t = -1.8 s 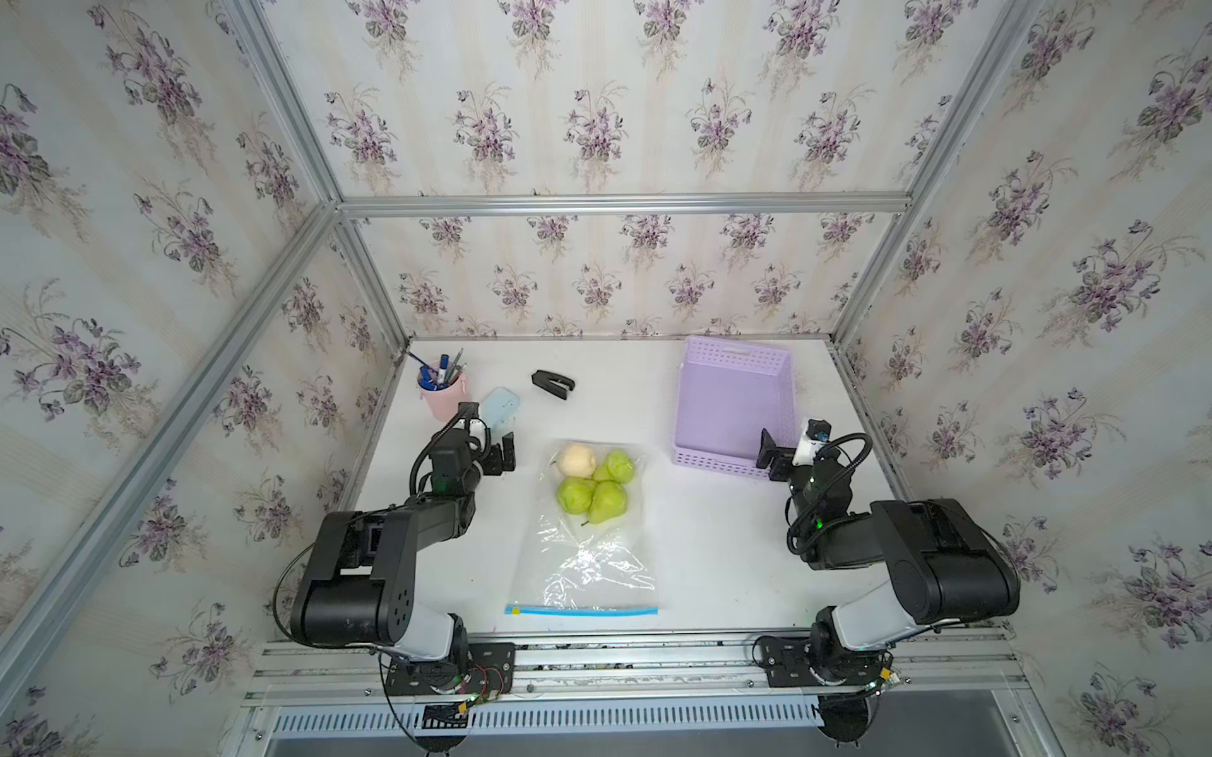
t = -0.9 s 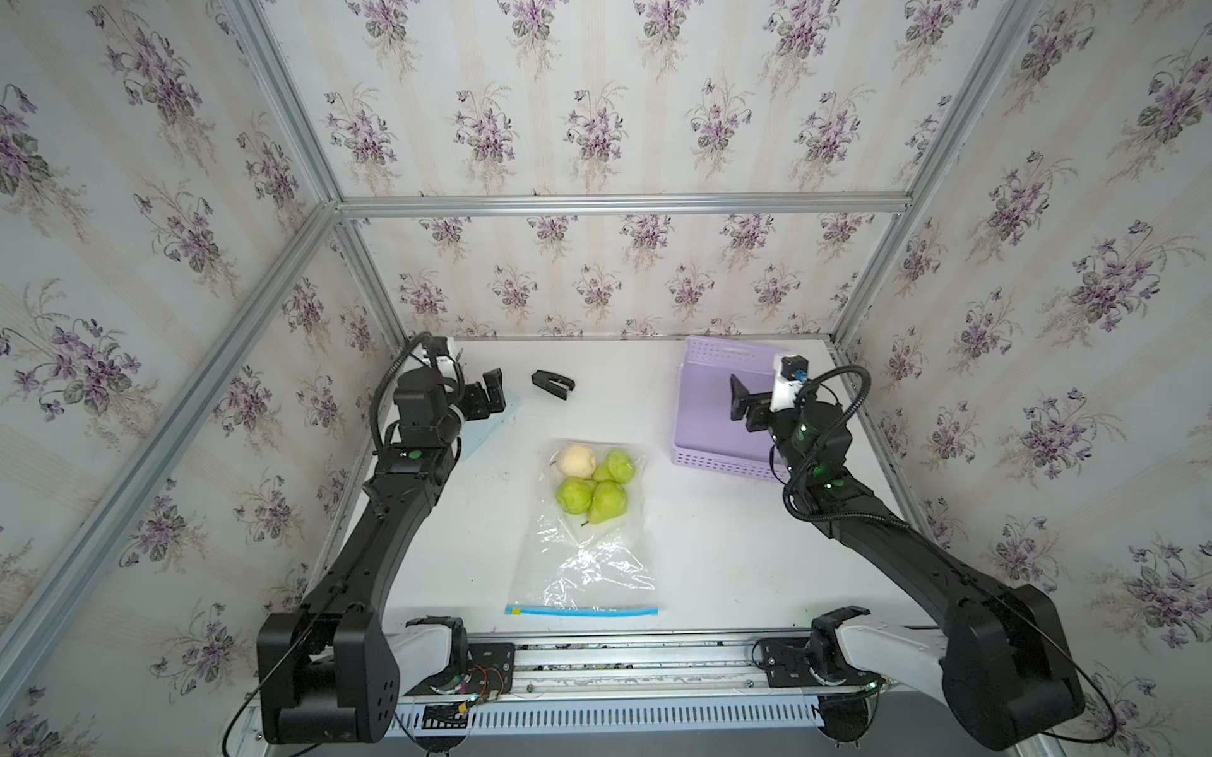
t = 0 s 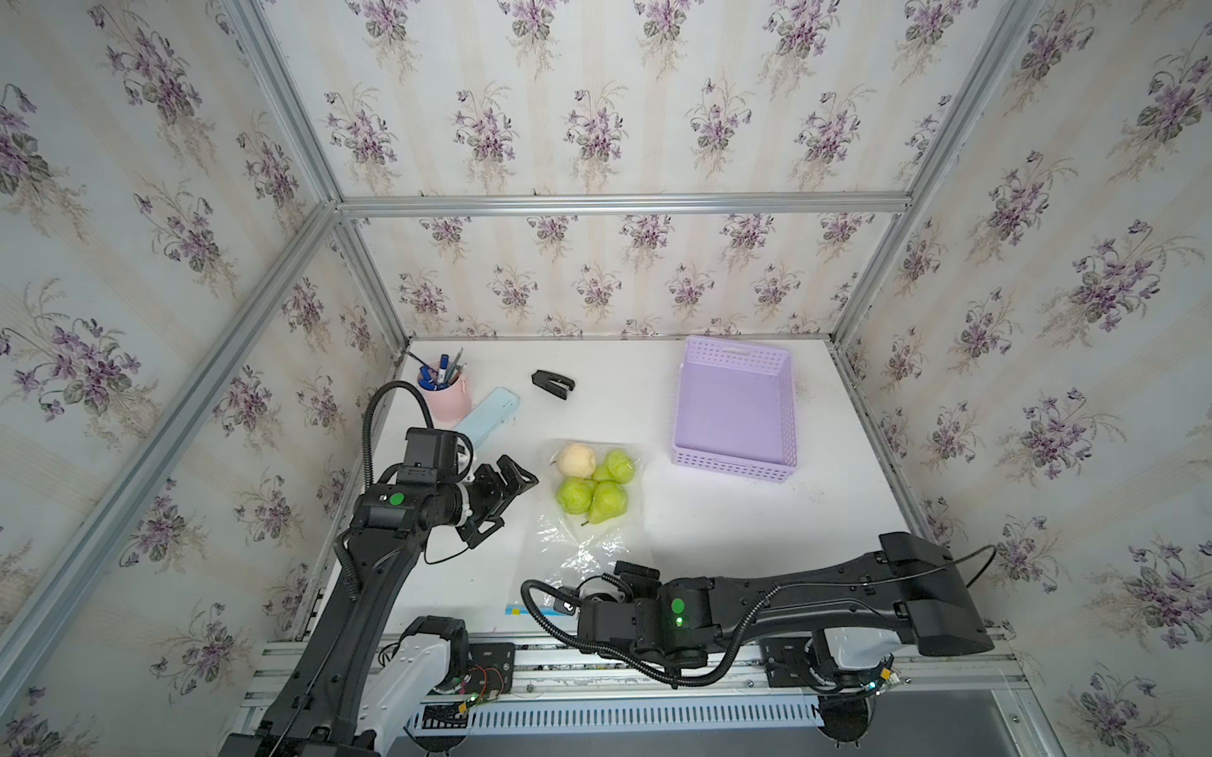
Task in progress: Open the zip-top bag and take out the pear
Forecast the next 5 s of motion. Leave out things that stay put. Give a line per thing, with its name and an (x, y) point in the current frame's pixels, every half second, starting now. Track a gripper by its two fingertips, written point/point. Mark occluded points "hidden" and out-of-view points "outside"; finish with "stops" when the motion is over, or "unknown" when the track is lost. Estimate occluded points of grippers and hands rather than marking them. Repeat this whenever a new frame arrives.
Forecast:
clear zip-top bag with blue zipper: (585, 530) (585, 530) (585, 528) (579, 516) (595, 488) (613, 471) (621, 474) stops
green pear: (608, 502) (608, 502) (608, 500) (605, 500) (615, 494) (630, 492) (641, 496) stops
robot's left gripper: (504, 519)/(536, 480) (502, 524)/(534, 485) (500, 527)/(533, 489) (489, 495)/(522, 457) (485, 391)/(517, 366) (501, 410)/(538, 441) (509, 432)/(543, 472) (533, 438)/(552, 467) (545, 449)/(560, 475) (554, 456)/(563, 473) (565, 464)/(566, 466)
robot's right gripper: (606, 626)/(618, 572) (609, 625)/(617, 576) (616, 599)/(622, 560) (601, 562)/(601, 560) (628, 458)/(629, 456) (666, 444)/(667, 442) stops

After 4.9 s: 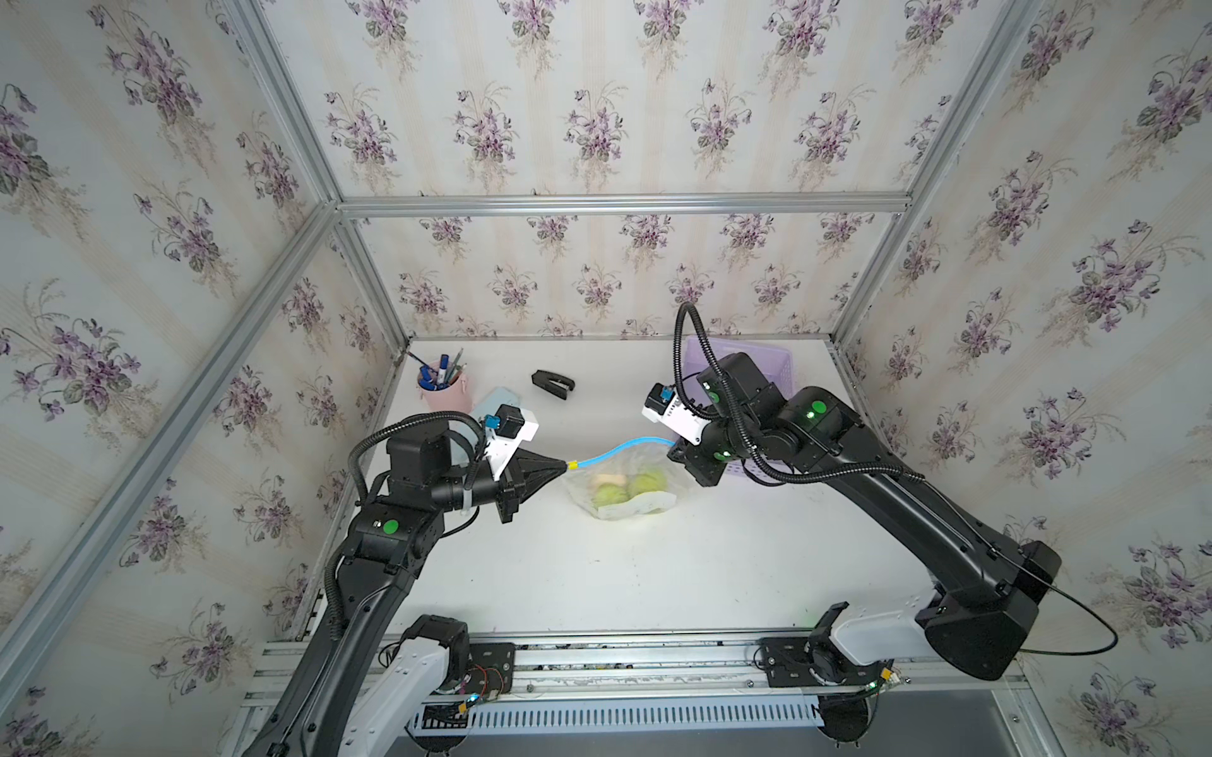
clear zip-top bag with blue zipper: (625, 479) (620, 488) (615, 496) (613, 496) (612, 496) (611, 496) (610, 496) (609, 494) (610, 488) (608, 471) (598, 456)
green pear: (642, 494) (630, 501) (619, 507) (617, 507) (618, 506) (619, 505) (619, 505) (619, 504) (621, 504) (616, 503) (598, 497)
robot's left gripper: (565, 465)/(565, 466) (562, 464)/(563, 465) (559, 468)/(560, 469) (559, 469)/(559, 470) (558, 471)/(559, 471) (559, 470)/(559, 470) (558, 469)/(558, 470) (556, 465)/(557, 466) (553, 453)/(554, 453) (540, 414)/(541, 415) (528, 383)/(528, 384)
robot's right gripper: (670, 456)/(671, 454) (621, 430)/(636, 399) (565, 480)/(573, 450) (564, 477)/(571, 453) (563, 472)/(567, 455) (564, 473)/(567, 463) (565, 471)/(567, 465) (574, 465)/(574, 461) (618, 452)/(619, 449) (661, 440)/(663, 438) (684, 438)/(686, 436)

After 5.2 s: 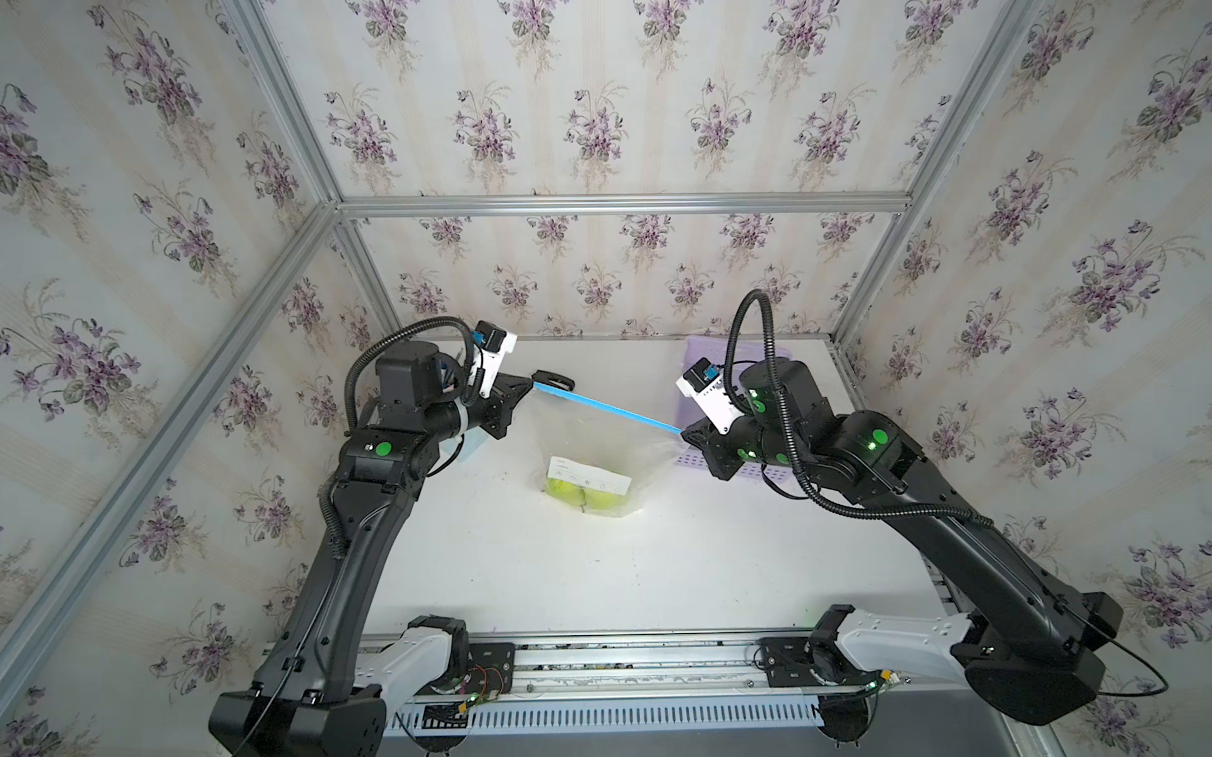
clear zip-top bag with blue zipper: (598, 454) (592, 465) (589, 483) (587, 492) (587, 498) (589, 498) (589, 498) (589, 499) (588, 504) stops
green pear: (598, 494) (588, 491) (583, 498) (581, 503) (583, 505) (583, 507) (583, 507) stops
robot's left gripper: (528, 381)/(529, 381) (535, 399)/(536, 400) (533, 441)/(536, 443) (534, 447)/(536, 449) (533, 454)/(535, 456) (534, 455)/(536, 457) (535, 455)/(538, 457) (536, 454)/(539, 456) (544, 486)/(550, 494) (550, 475)/(582, 489) (589, 489)/(626, 513)
robot's right gripper: (687, 434)/(689, 432) (652, 424)/(673, 405) (611, 450)/(622, 439) (582, 493)/(583, 493) (587, 476)/(588, 476) (603, 481)/(604, 481) (600, 468)/(602, 468) (605, 486)/(606, 486) (633, 497)/(635, 497) stops

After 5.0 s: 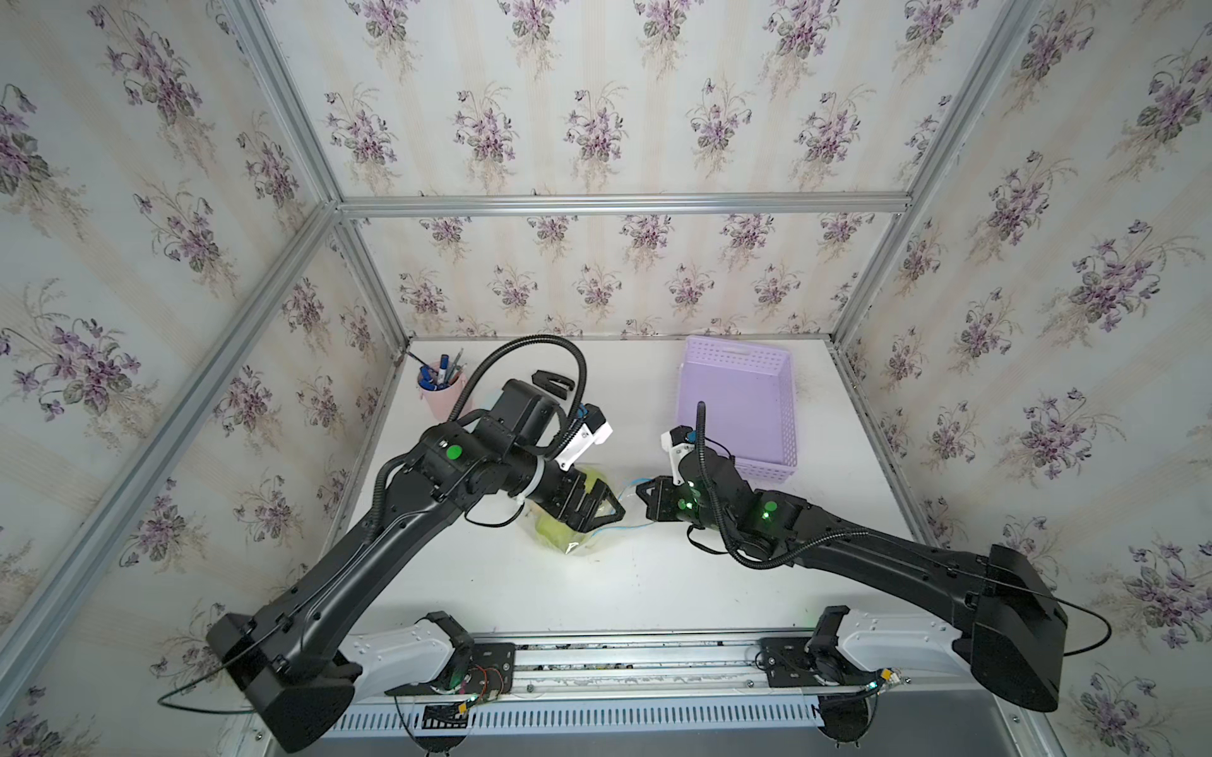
robot's left gripper: (585, 490)/(622, 514) (607, 495)/(636, 516) (627, 503)/(627, 504) (615, 478)/(616, 478) (622, 478)/(623, 478) (606, 473)/(606, 473) (598, 461)/(599, 461) (604, 457)/(605, 456) (606, 453)/(607, 453) (615, 464)/(616, 464) (616, 470)/(616, 470)
robot's right gripper: (638, 489)/(639, 489) (642, 495)/(643, 495) (624, 496)/(625, 497) (609, 521)/(610, 522) (584, 532)/(589, 535) (600, 521)/(608, 525) (613, 466)/(625, 468) (608, 474)/(618, 478) (587, 505)/(599, 511) (571, 498)/(594, 508) (571, 482)/(598, 488)

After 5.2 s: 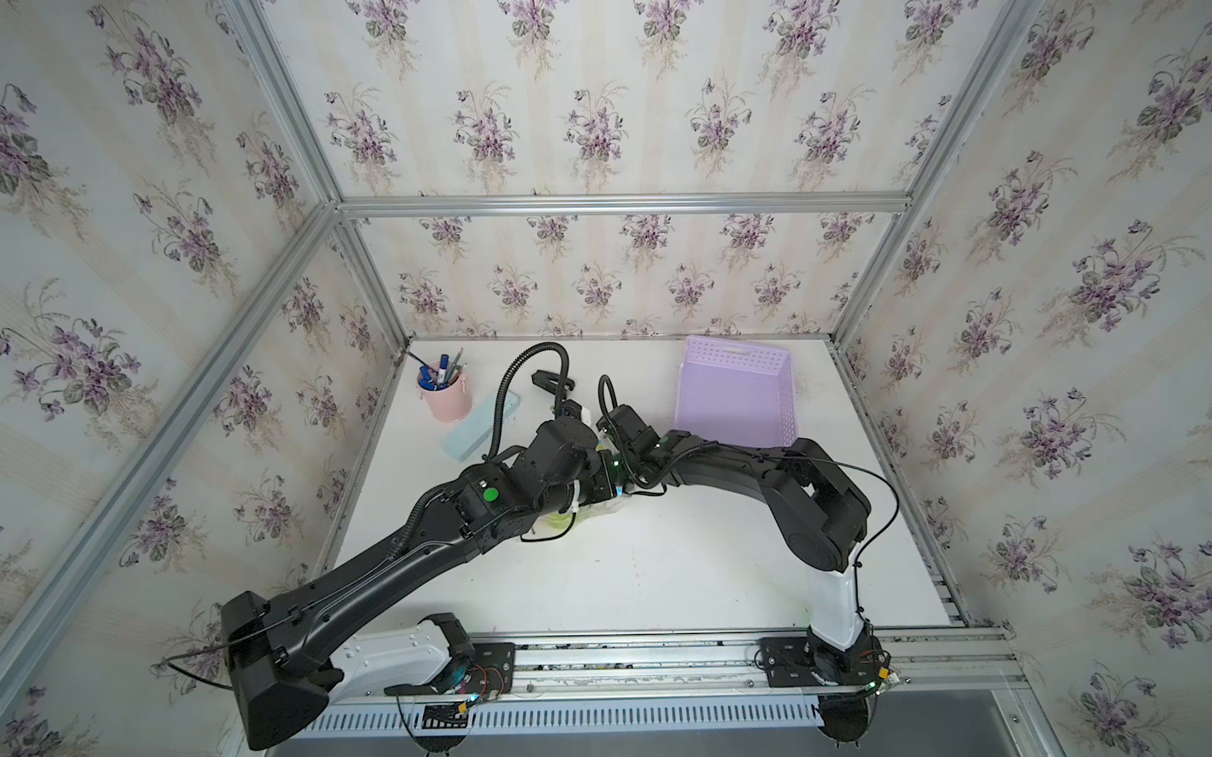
clear zip-top bag with blue zipper: (574, 496) (569, 501) (567, 504) (566, 507) (560, 512) (554, 519) (547, 524) (548, 524) (565, 517) (585, 509) (602, 503)
green pear: (568, 509) (563, 510) (561, 511) (561, 512) (558, 514) (556, 516) (553, 519) (554, 515) (574, 499) (614, 475) (624, 470)
robot's left gripper: (618, 472)/(619, 472) (617, 474)/(618, 474) (613, 472)/(614, 472) (617, 477)/(618, 477) (613, 478)/(613, 478) (620, 477)/(620, 476) (620, 483)/(621, 483) (614, 483)/(614, 483) (606, 464)/(607, 464) (599, 460)/(599, 460) (599, 456)/(600, 456)
robot's right gripper: (567, 482)/(597, 488) (563, 480)/(582, 484) (561, 489)/(585, 492) (554, 509)/(579, 507) (560, 503)/(569, 503) (549, 510)/(575, 508) (538, 520)/(568, 514) (536, 511)/(555, 509) (562, 502)/(581, 503) (598, 479)/(615, 483) (610, 470)/(623, 477)

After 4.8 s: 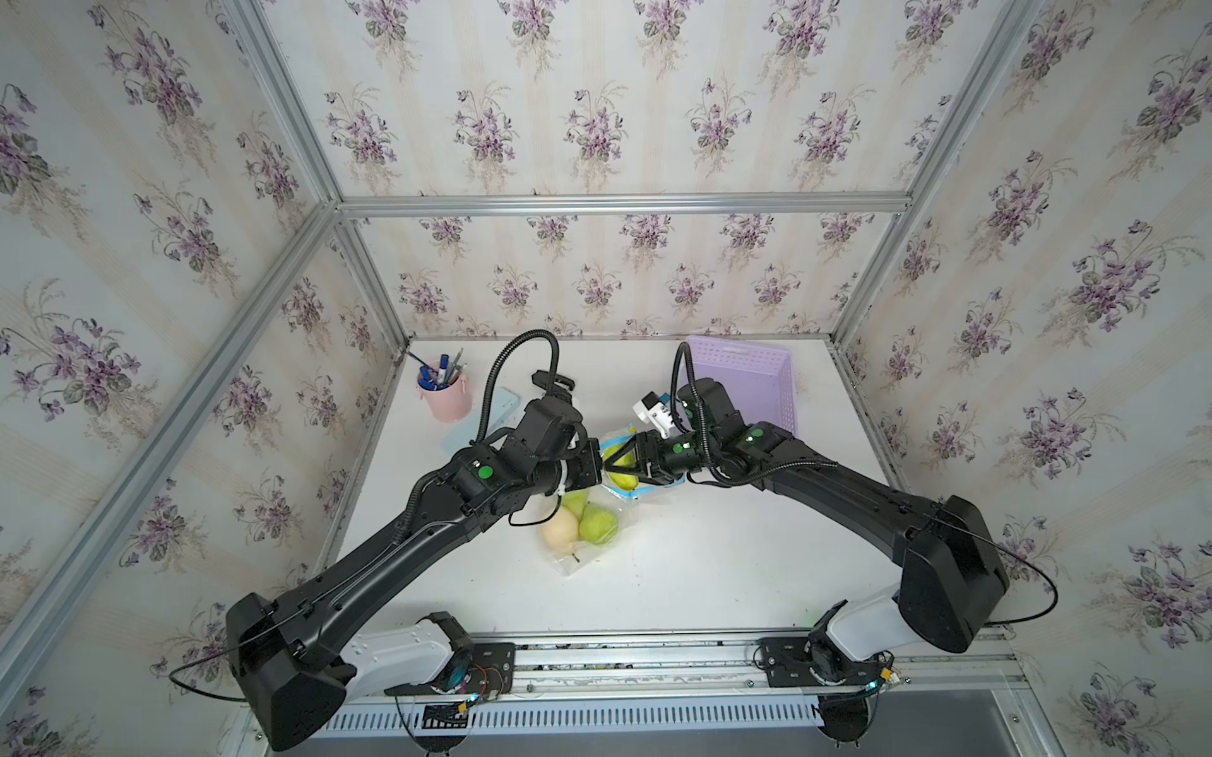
clear zip-top bag with blue zipper: (598, 505) (610, 500) (611, 491) (610, 487) (610, 485) (610, 484) (603, 489) (589, 498) (579, 506) (571, 515) (566, 519)
green pear: (623, 467) (627, 475) (657, 395) (732, 378) (742, 419) (744, 429) stops
robot's left gripper: (601, 462)/(601, 462) (593, 456)/(594, 456) (590, 443)/(591, 442) (591, 438)/(592, 438) (598, 437)/(599, 437) (600, 436)/(600, 436) (606, 439)/(607, 439) (618, 453)/(618, 453) (642, 483)/(643, 483) (639, 489)/(640, 489) (642, 498)/(643, 498)
robot's right gripper: (606, 468)/(621, 475) (625, 482)/(630, 490) (654, 409)/(643, 417) (728, 358)/(742, 374) (725, 410)/(758, 426) (673, 384)/(679, 389) (600, 488)/(604, 490) (592, 525)/(605, 528) (568, 515)/(595, 521) (555, 531)/(583, 530) (551, 528)/(578, 531)

